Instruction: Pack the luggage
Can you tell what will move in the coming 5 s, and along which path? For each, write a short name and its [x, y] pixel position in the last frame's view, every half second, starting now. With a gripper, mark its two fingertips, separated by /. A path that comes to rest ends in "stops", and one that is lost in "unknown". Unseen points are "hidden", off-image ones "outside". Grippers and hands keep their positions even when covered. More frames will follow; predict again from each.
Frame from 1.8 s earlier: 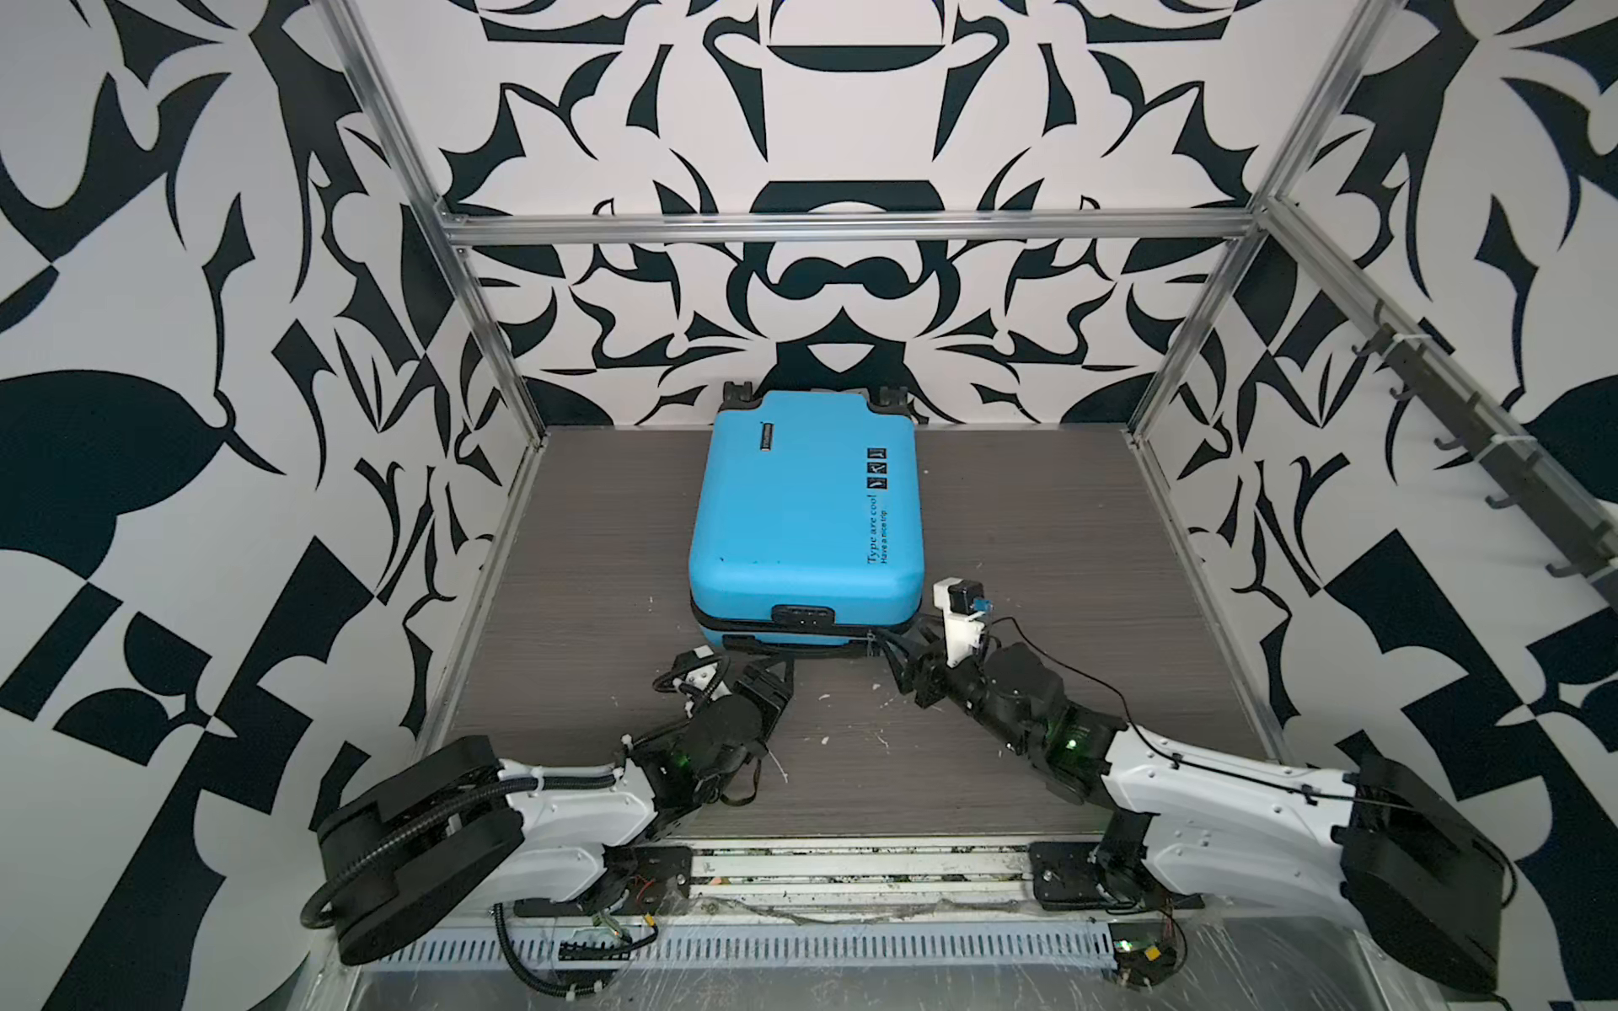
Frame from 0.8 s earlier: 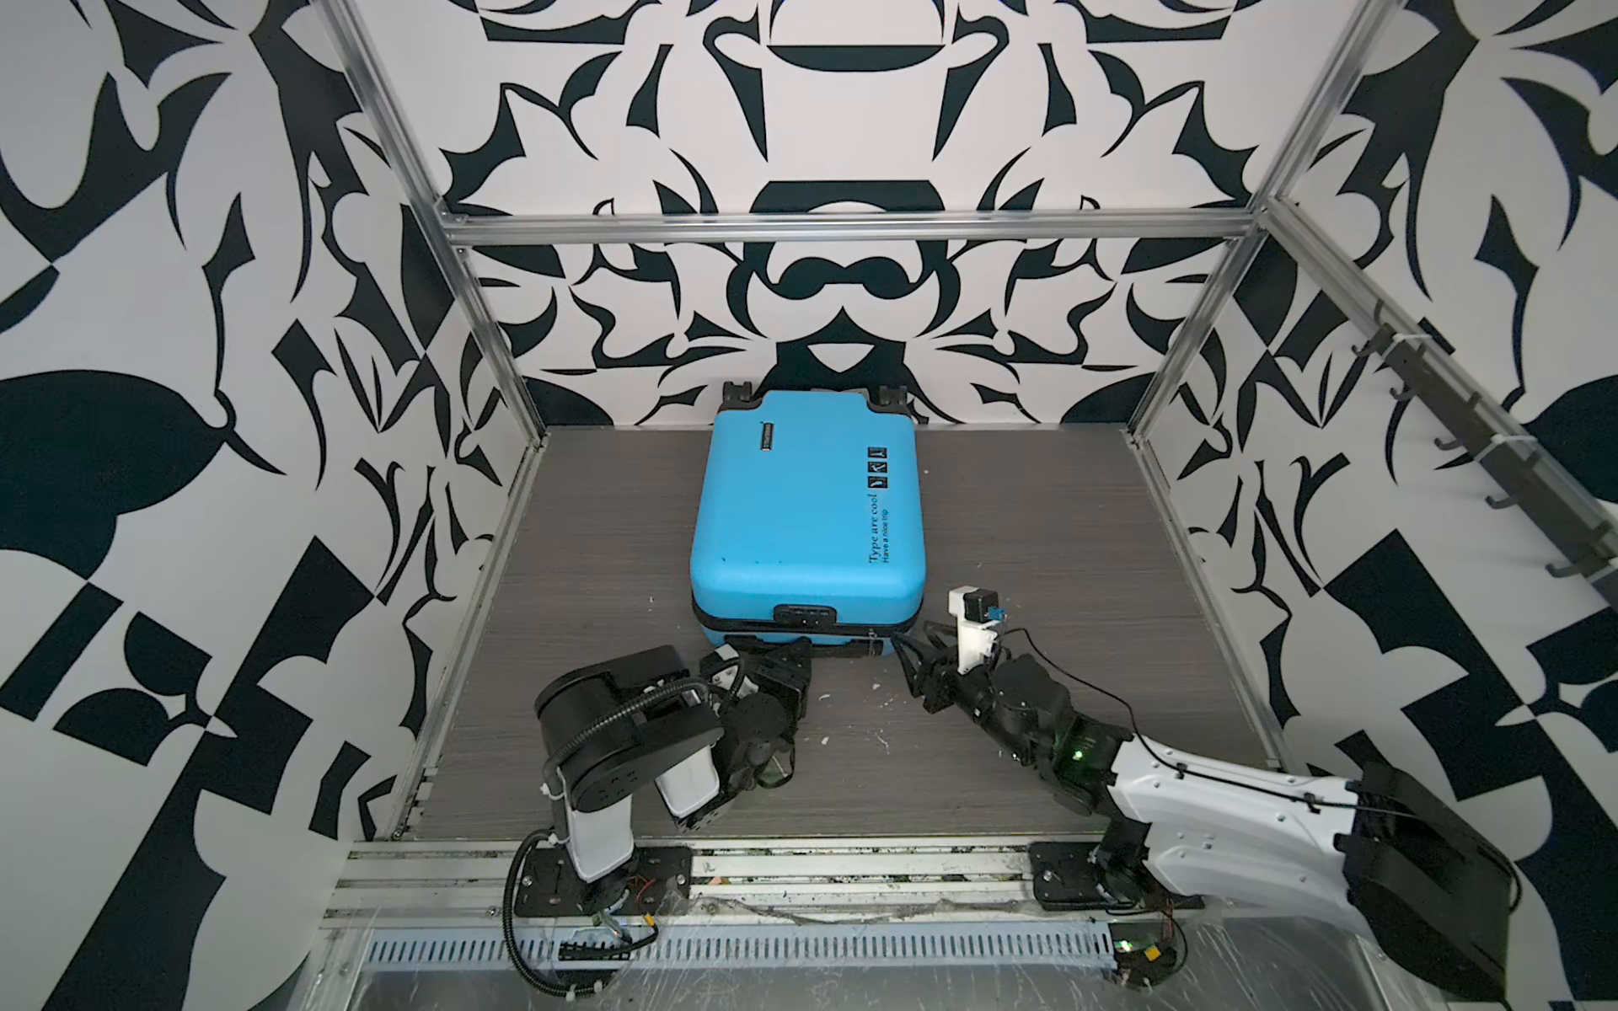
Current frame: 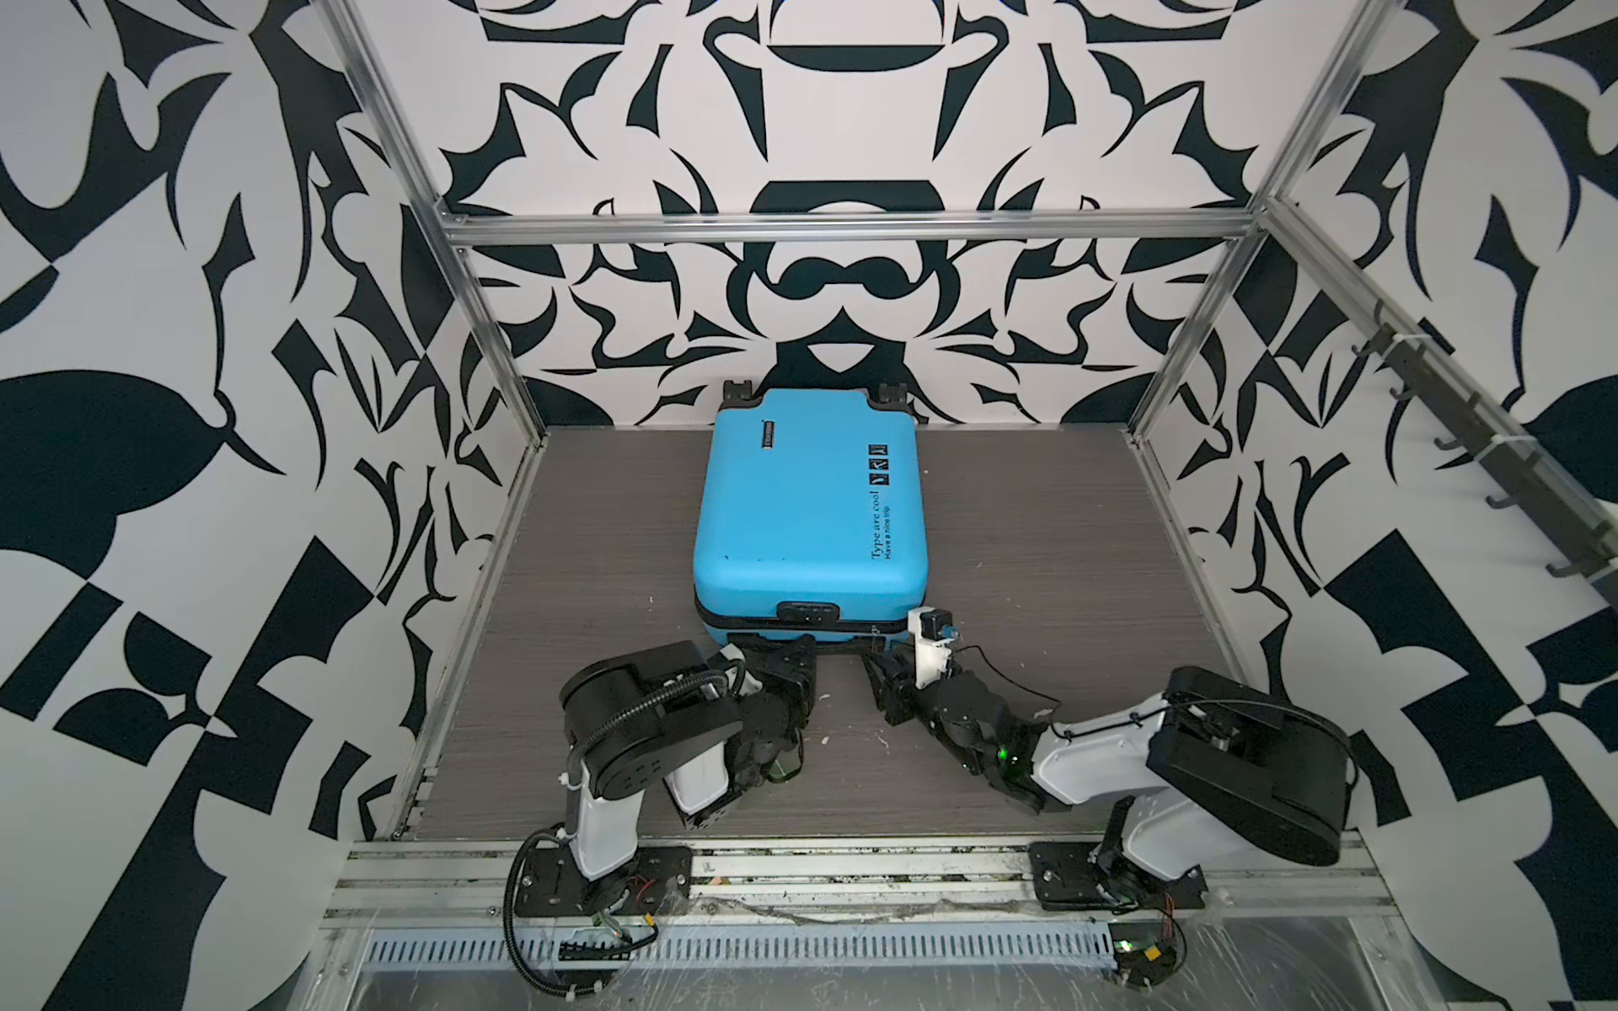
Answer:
right gripper: [867, 652]/[882, 647] [867, 645]/[882, 639] [877, 637]/[890, 632] [877, 637]/[890, 632] [888, 639]/[897, 634] [896, 638]/[903, 633] [901, 634]/[909, 631] [904, 632]/[912, 629] [901, 632]/[909, 628] [898, 632]/[906, 627] [961, 656]/[977, 625]

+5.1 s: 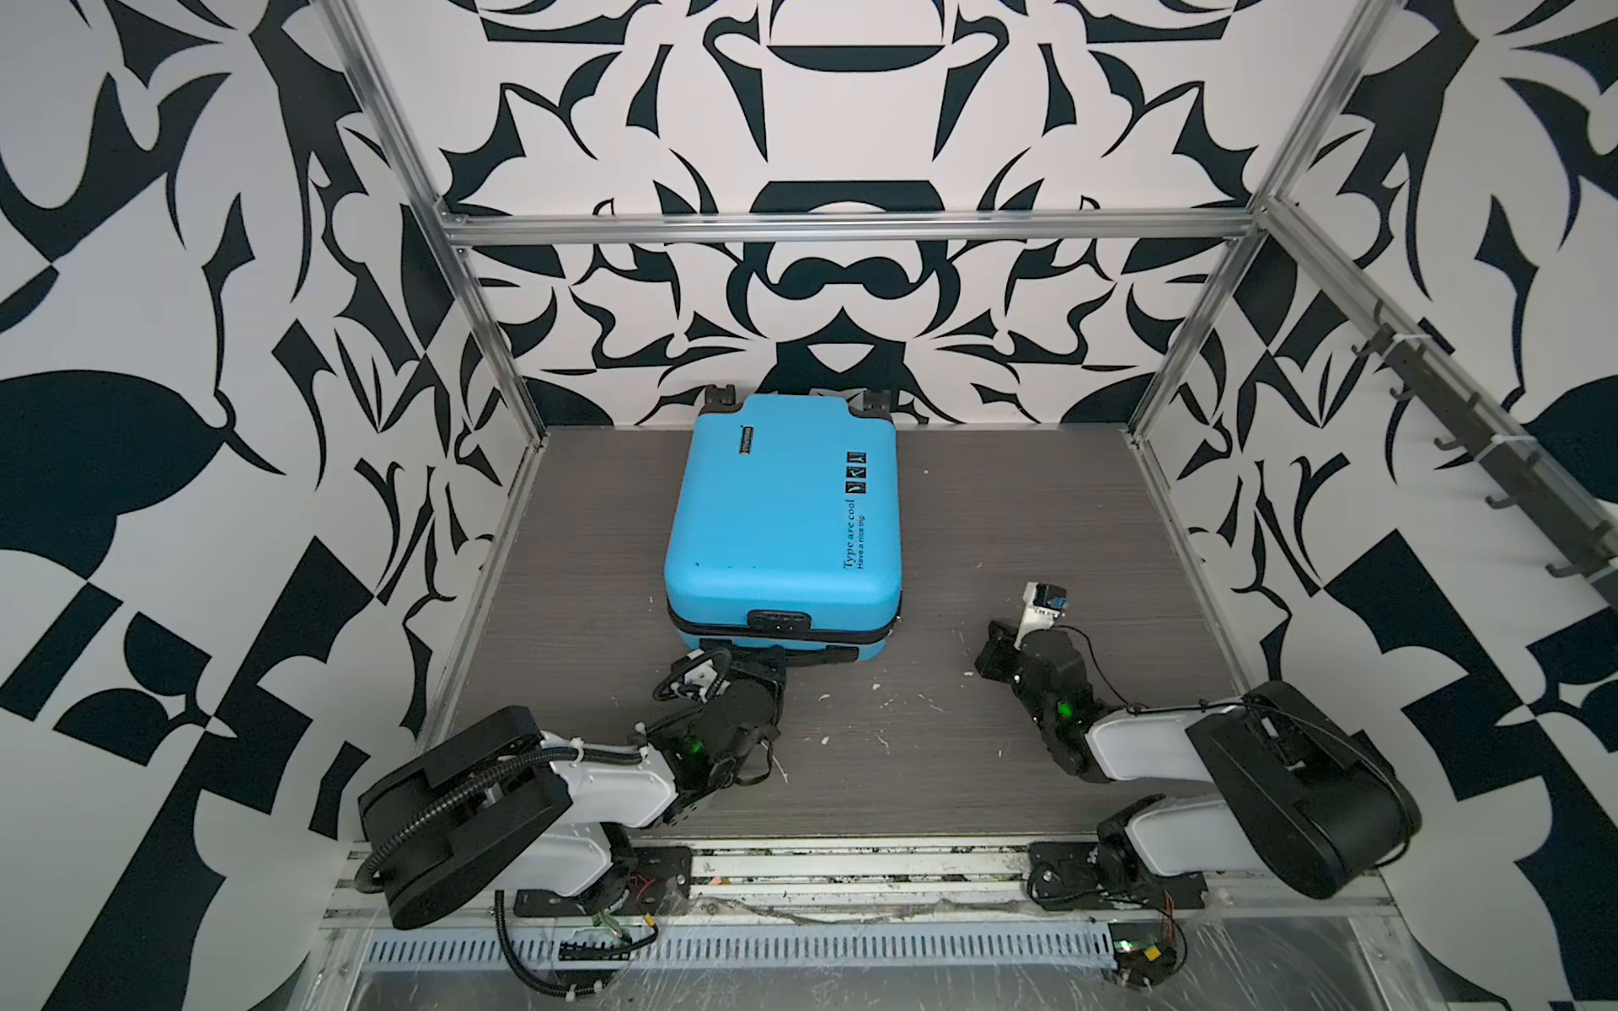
left gripper: [766, 652]/[784, 660] [756, 657]/[774, 665] [748, 660]/[766, 670] [750, 660]/[768, 670] [746, 660]/[764, 670] [746, 660]/[764, 670] [742, 658]/[760, 668] [738, 658]/[755, 668] [748, 649]/[764, 664] [770, 582]/[782, 618] [626, 456]/[650, 501]
right gripper: [976, 662]/[994, 624] [976, 660]/[991, 622] [966, 665]/[956, 624] [898, 650]/[905, 640] [881, 660]/[891, 651] [874, 651]/[882, 643] [866, 650]/[876, 642] [866, 642]/[876, 635] [885, 629]/[886, 614] [949, 632]/[926, 586] [1002, 547]/[1006, 495]

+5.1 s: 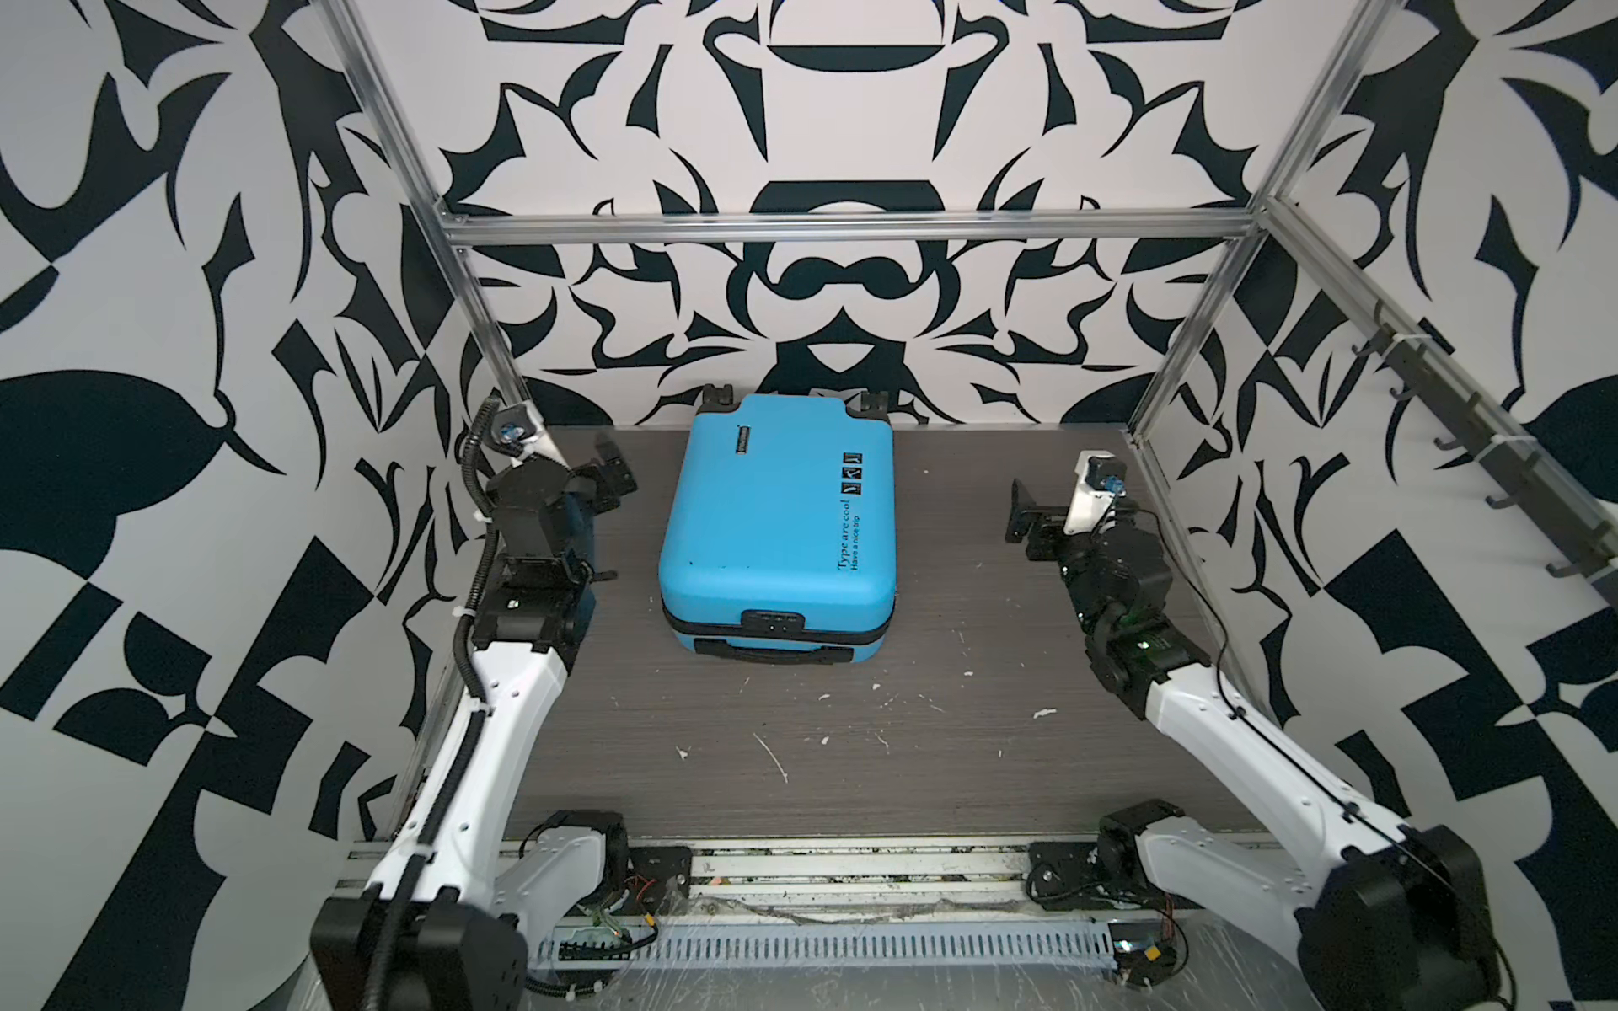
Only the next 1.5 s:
left gripper: [607, 440]/[632, 485] [629, 532]/[650, 572] [647, 590]/[664, 626] [656, 577]/[670, 614]
right gripper: [1009, 536]/[1016, 483] [1016, 583]/[1024, 536] [1020, 615]/[1027, 572] [1016, 616]/[1021, 575]

